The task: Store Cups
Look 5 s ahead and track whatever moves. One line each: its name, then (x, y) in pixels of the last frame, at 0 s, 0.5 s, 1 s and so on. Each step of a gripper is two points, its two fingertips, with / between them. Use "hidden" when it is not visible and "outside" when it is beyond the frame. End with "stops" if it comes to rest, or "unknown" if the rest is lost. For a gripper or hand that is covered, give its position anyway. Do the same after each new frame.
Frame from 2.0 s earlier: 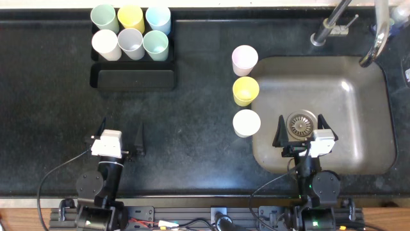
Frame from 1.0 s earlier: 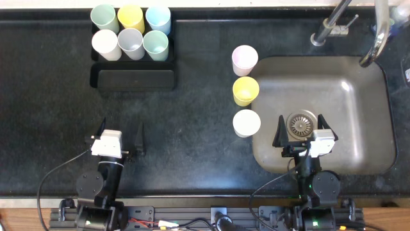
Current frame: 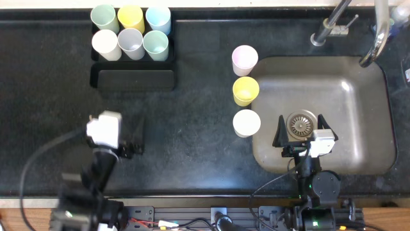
pink cup: (245, 60) (245, 60) (245, 60) (245, 60) (245, 60) (245, 60) (239, 58) (183, 64) (127, 71) (94, 74) (96, 68)
left gripper: (106, 112)/(143, 116) (129, 33)/(166, 40) (198, 53)/(231, 56) (214, 58)/(243, 60) (217, 60)/(242, 60) (220, 60)/(240, 60) (226, 60)/(231, 60) (170, 67)/(175, 66) (114, 73)/(119, 72) (81, 77)/(86, 74) (83, 71)/(88, 69)

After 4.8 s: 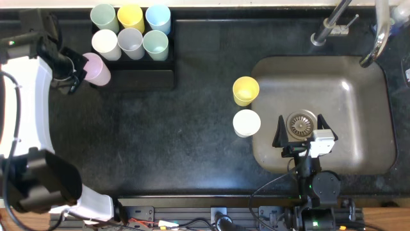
yellow cup: (245, 91) (245, 91) (245, 91) (245, 91) (245, 91) hidden (245, 91) (218, 77) (172, 53) (134, 55) (129, 64)
left gripper: (82, 73)/(87, 70) (85, 70)/(90, 67) (83, 75)/(94, 67) (82, 80)/(99, 66) (102, 74)/(128, 63) (180, 87)/(211, 79) (222, 100)/(245, 92) (198, 83)/(213, 79) (155, 59)/(163, 56) (124, 60)/(129, 59) (120, 68)/(126, 65)

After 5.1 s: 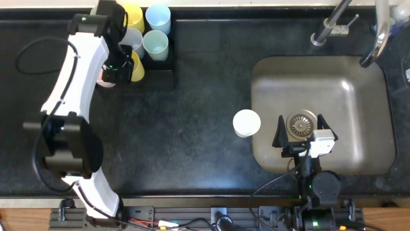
left gripper: (121, 70)/(126, 67) (121, 75)/(127, 67) (122, 80)/(128, 68) (122, 85)/(129, 69) (115, 85)/(124, 59) (109, 115)/(126, 85) (103, 136)/(137, 125) (101, 110)/(141, 118) (101, 114)/(139, 119) stops

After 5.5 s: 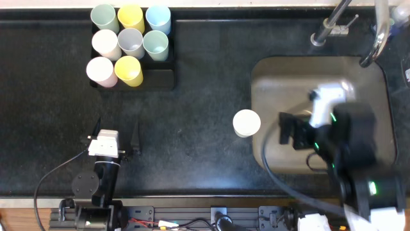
white cup: (246, 123) (246, 123) (246, 123) (246, 123) (251, 119) (210, 73) (172, 51) (164, 63) (160, 71) stops
right gripper: (282, 114)/(324, 112) (249, 120)/(281, 104) (249, 120)/(277, 105) (251, 118)/(265, 110) (258, 114)/(263, 111) (219, 71)/(224, 68) (180, 49)/(185, 46) (171, 59)/(176, 56) (166, 65)/(170, 62) (165, 67)/(172, 62) (163, 71)/(176, 61)

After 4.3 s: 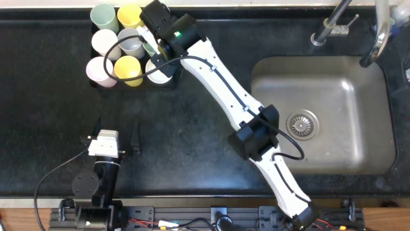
right gripper: (165, 65)/(170, 62) (163, 69)/(174, 62) (170, 73)/(188, 62) (208, 77)/(235, 70) (246, 81)/(282, 77) (277, 85)/(321, 85) (280, 91)/(322, 94) (283, 99)/(322, 104) (289, 108)/(326, 114) (295, 111)/(332, 117) (295, 111)/(332, 117)

